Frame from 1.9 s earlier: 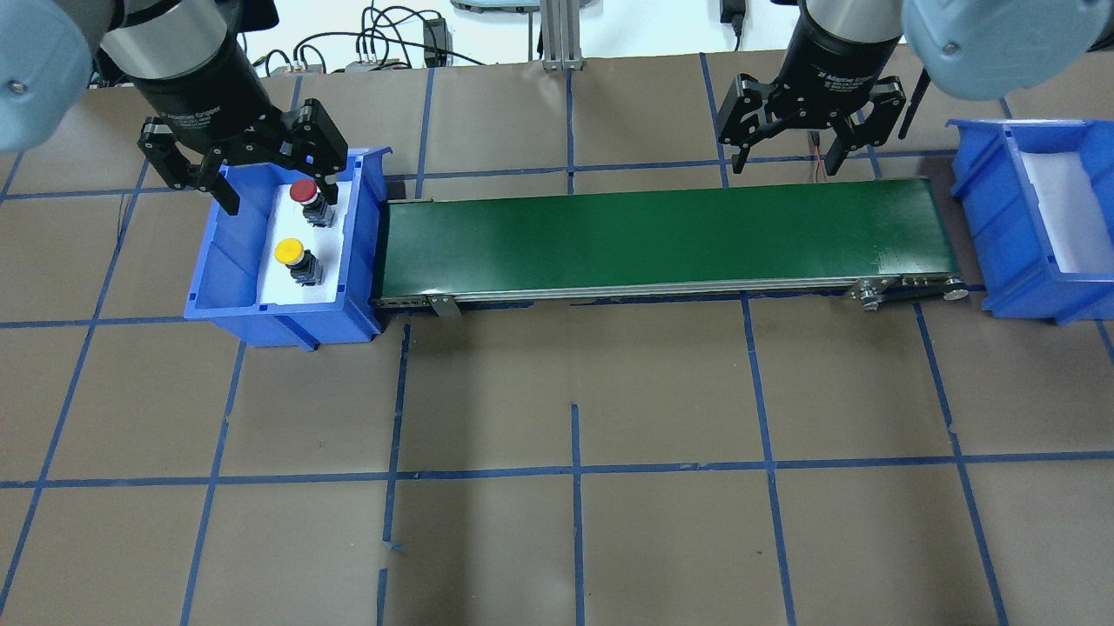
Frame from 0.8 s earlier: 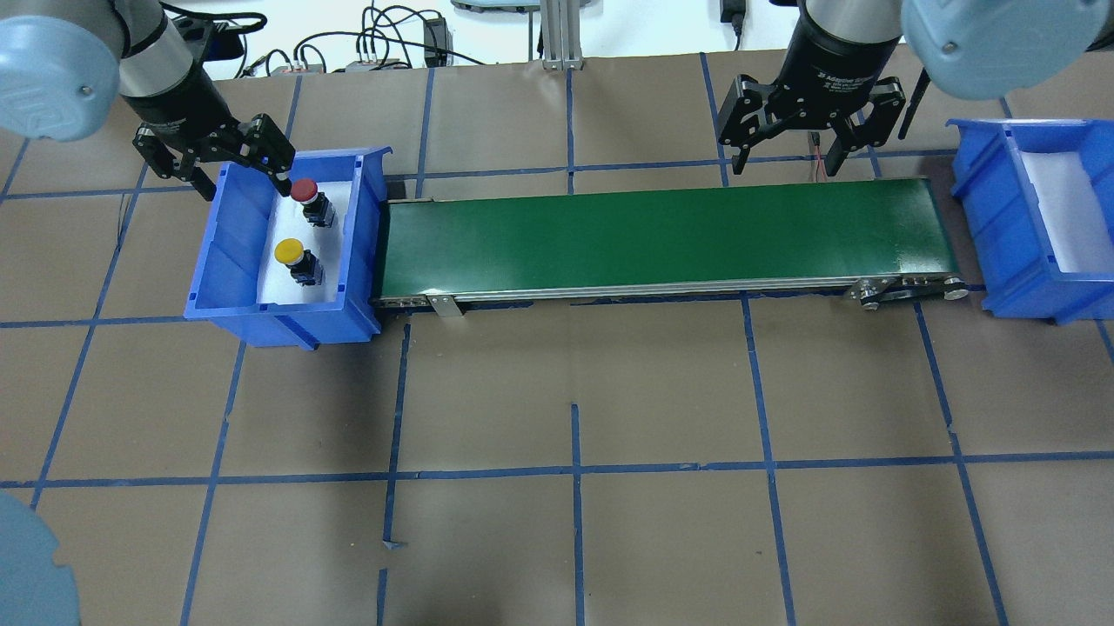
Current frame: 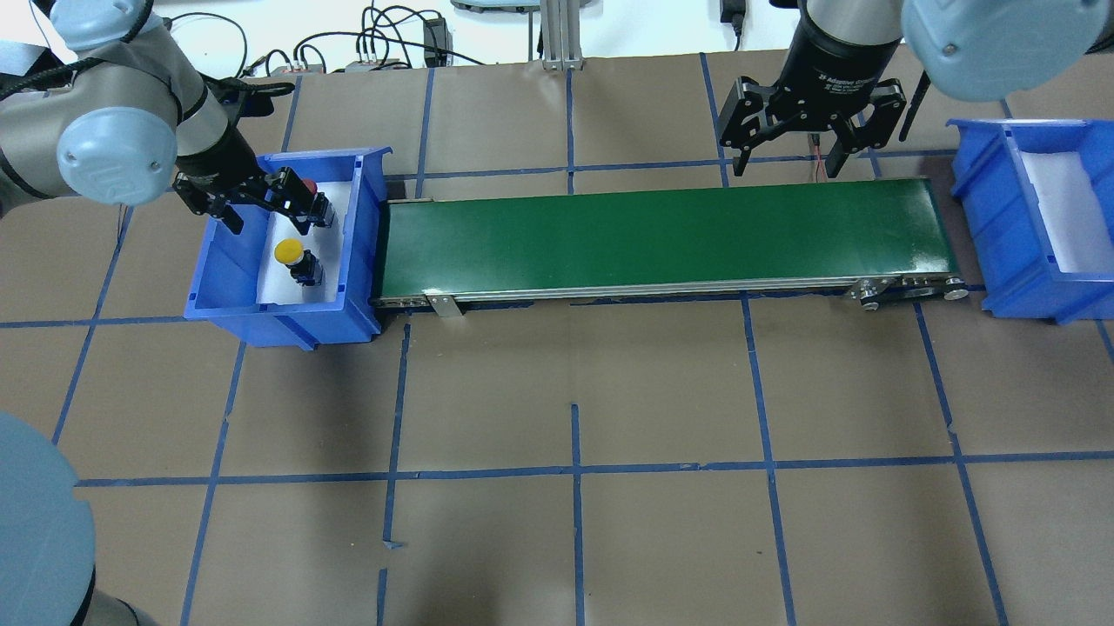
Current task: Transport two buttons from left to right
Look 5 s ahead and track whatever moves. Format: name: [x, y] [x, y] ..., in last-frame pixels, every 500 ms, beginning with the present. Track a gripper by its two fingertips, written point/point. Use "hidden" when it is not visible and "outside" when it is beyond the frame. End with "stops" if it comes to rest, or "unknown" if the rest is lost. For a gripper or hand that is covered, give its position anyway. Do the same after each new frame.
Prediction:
yellow push button: [298, 263] [298, 263] [297, 261] [292, 241] [314, 202] [382, 187] [438, 201] [450, 214] [459, 219] [467, 219] [476, 218]
robot's left gripper: [241, 227]/[303, 227] [256, 246]/[315, 246] [274, 257]/[320, 256] [292, 249]/[314, 247] [280, 199]/[305, 197] [390, 187]/[415, 183] [427, 199]/[451, 196] [439, 218]/[463, 215] [420, 203]/[477, 196] [332, 144]/[397, 130] [256, 169]/[317, 157]

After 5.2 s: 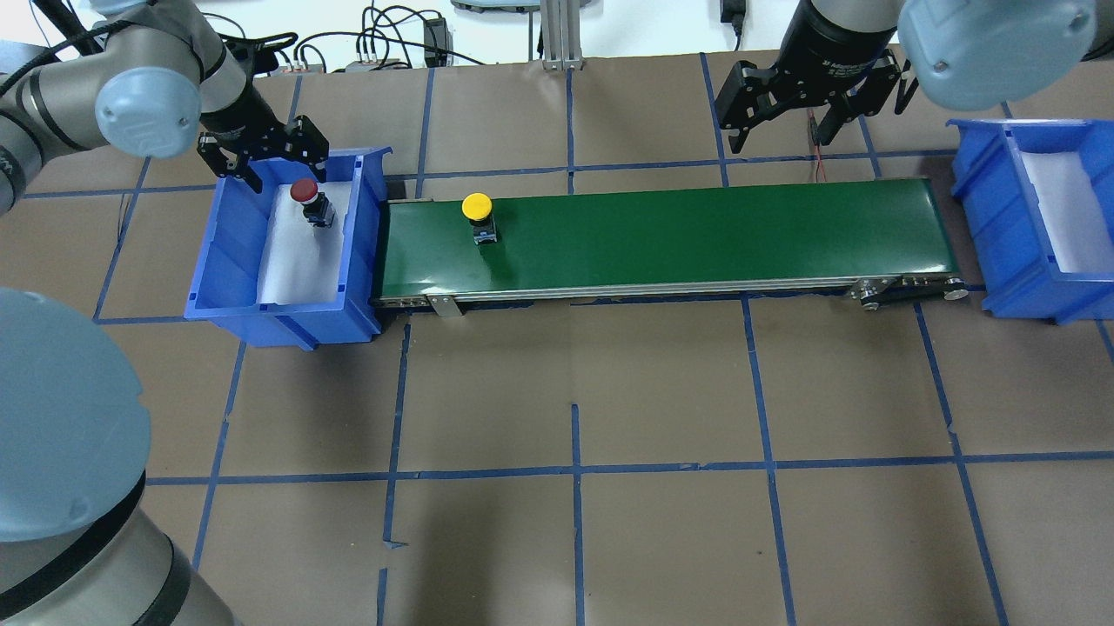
yellow push button: [480, 217] [489, 217] [499, 217] [508, 217] [516, 216] [525, 216] [534, 216] [544, 216] [552, 216] [562, 216] [571, 216]
red push button: [312, 202] [312, 202] [313, 201] [309, 192] [301, 177] [324, 173] [410, 190] [431, 214] [437, 226] [441, 226] [450, 226]
robot's left gripper: [260, 185]/[319, 175] [273, 205]/[329, 197] [297, 205]/[330, 200] [304, 203]/[329, 199] [283, 180]/[306, 176] [315, 168]/[341, 163] [403, 197]/[428, 190] [420, 219]/[445, 213] [425, 224]/[462, 215] [389, 180]/[456, 165] [322, 167]/[396, 155]
robot's right gripper: [737, 147]/[818, 141] [772, 161]/[826, 121] [847, 159]/[860, 102] [849, 187]/[848, 133] [868, 202]/[860, 150] [920, 200]/[911, 145] [898, 213]/[889, 159] [860, 214]/[842, 162] [867, 214]/[842, 163] [863, 209]/[849, 152] [862, 204]/[853, 146]

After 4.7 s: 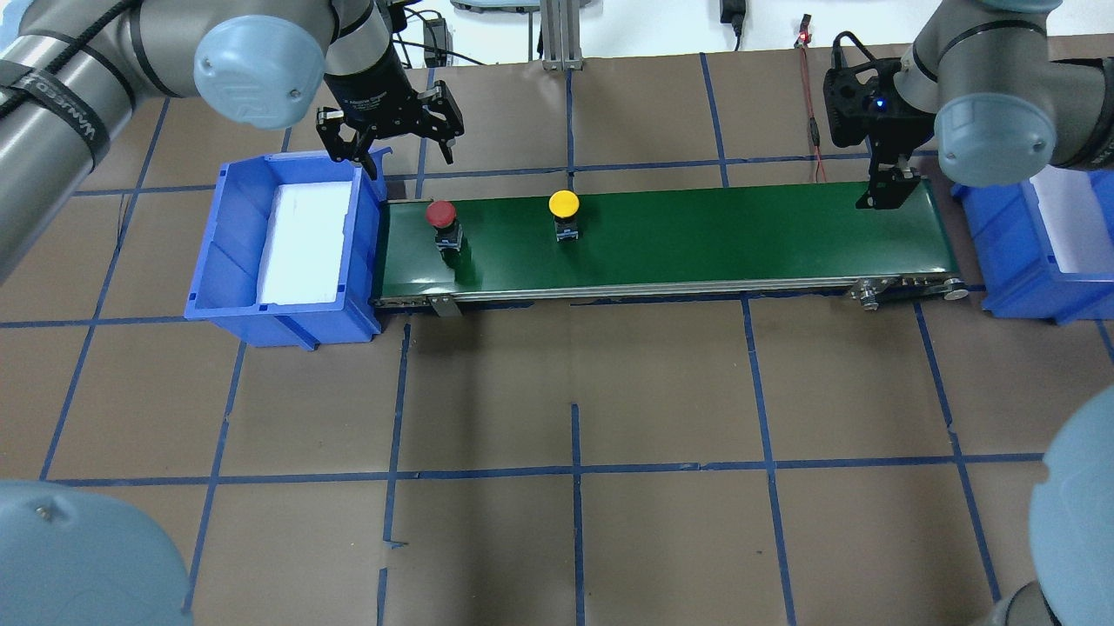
yellow push button: [566, 216] [574, 216] [582, 215] [590, 214] [599, 214] [608, 214] [616, 213] [624, 212] [633, 212] [640, 212] [649, 212]
red push button: [444, 226] [453, 226] [462, 225] [470, 225] [479, 224] [488, 224] [495, 223] [502, 223] [511, 223] [520, 223] [528, 223]
robot's left gripper: [377, 173]/[445, 158] [280, 176]/[358, 165] [227, 195]/[314, 184] [232, 189]/[322, 181] [241, 180]/[329, 173] stops

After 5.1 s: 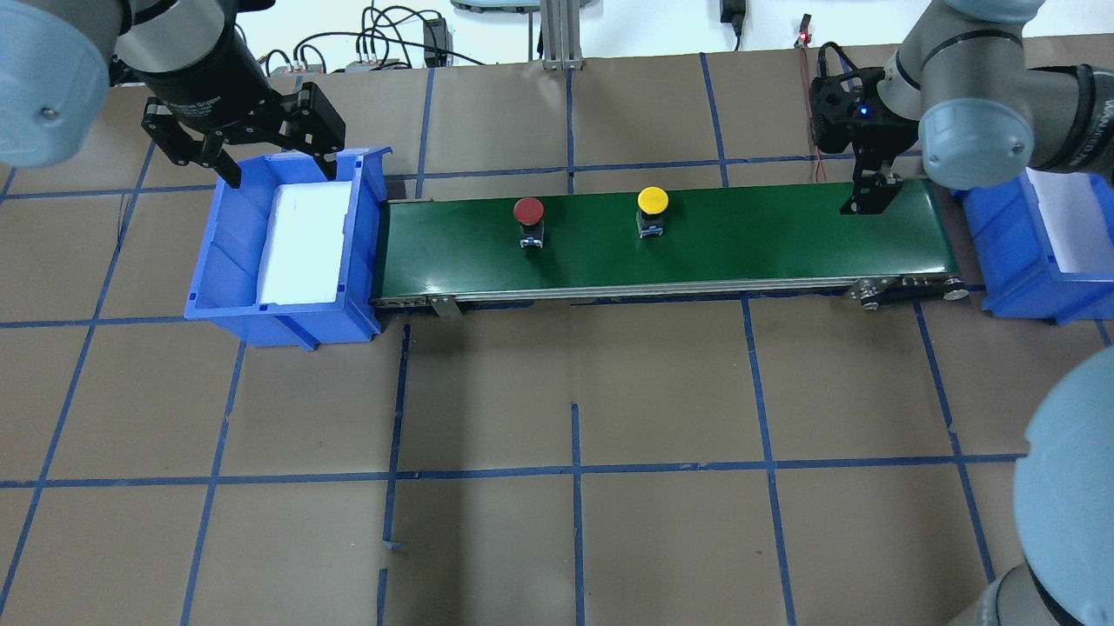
yellow push button: [651, 212] [659, 211] [667, 210] [676, 210] [685, 210] [694, 209] [702, 209] [710, 209] [720, 208] [728, 208] [736, 207]
red push button: [529, 223] [537, 222] [545, 221] [554, 221] [563, 221] [571, 221] [579, 220] [588, 219] [596, 219] [605, 219] [614, 219]

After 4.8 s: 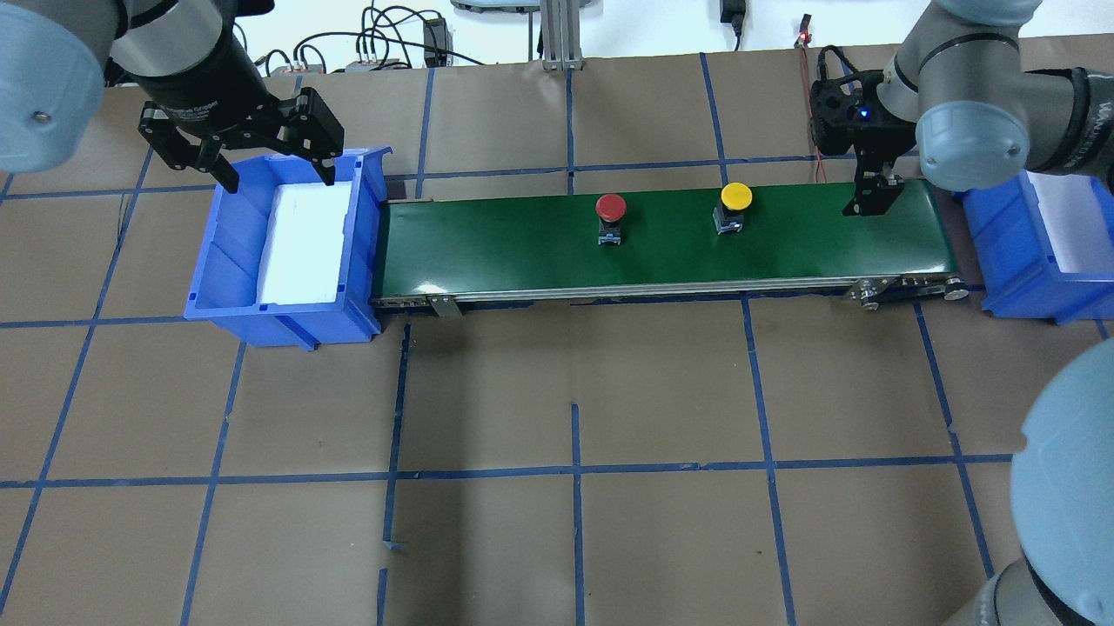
yellow push button: [733, 207] [742, 207] [752, 207] [761, 207] [770, 207] [779, 206] [788, 205] [799, 205] [806, 203] [817, 203] [827, 203]
red push button: [611, 219] [620, 218] [630, 218] [639, 217] [648, 217] [658, 217] [666, 216] [677, 216] [684, 216] [695, 216] [705, 214]

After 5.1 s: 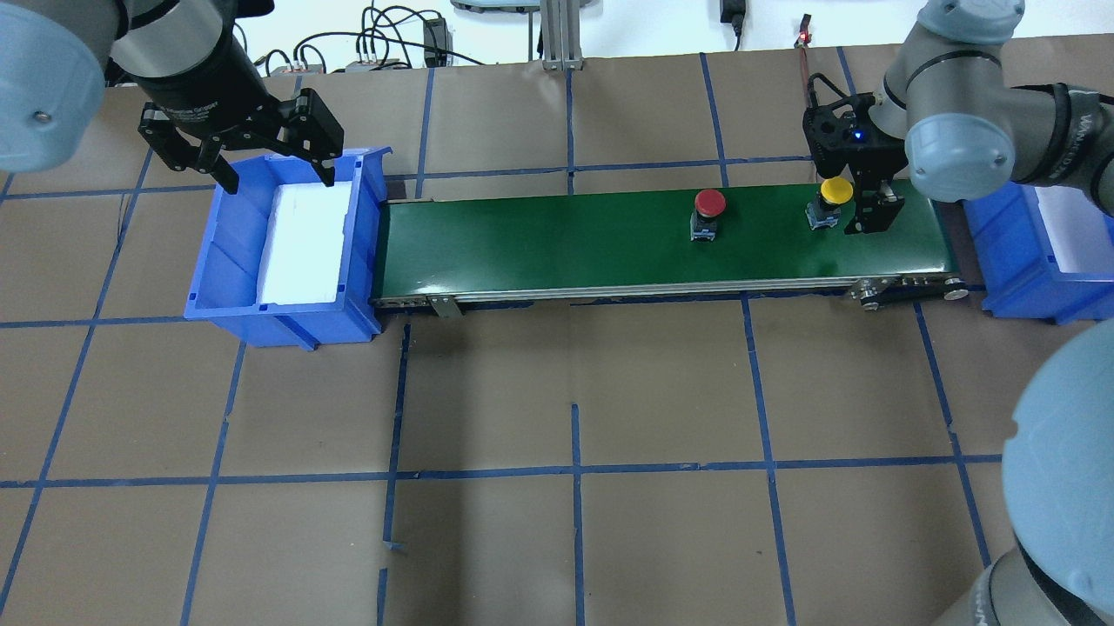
yellow push button: [829, 203] [838, 202] [843, 197] [886, 161] [954, 141] [1045, 155] [1085, 181] [1078, 206] stops
red push button: [707, 214] [716, 214] [724, 214] [734, 213] [744, 212] [753, 212] [762, 212] [771, 212] [781, 210] [792, 210] [801, 210]
robot's right gripper: [850, 231]/[832, 178] [848, 230]/[831, 180] [842, 220]/[833, 194] [857, 194]/[849, 169] [974, 142]/[967, 115] [1074, 157]/[1067, 129] [1085, 204]/[1076, 178] [1086, 229]/[1067, 182] [1077, 199]/[1053, 143] [941, 179]/[922, 125] [880, 207]/[865, 156]

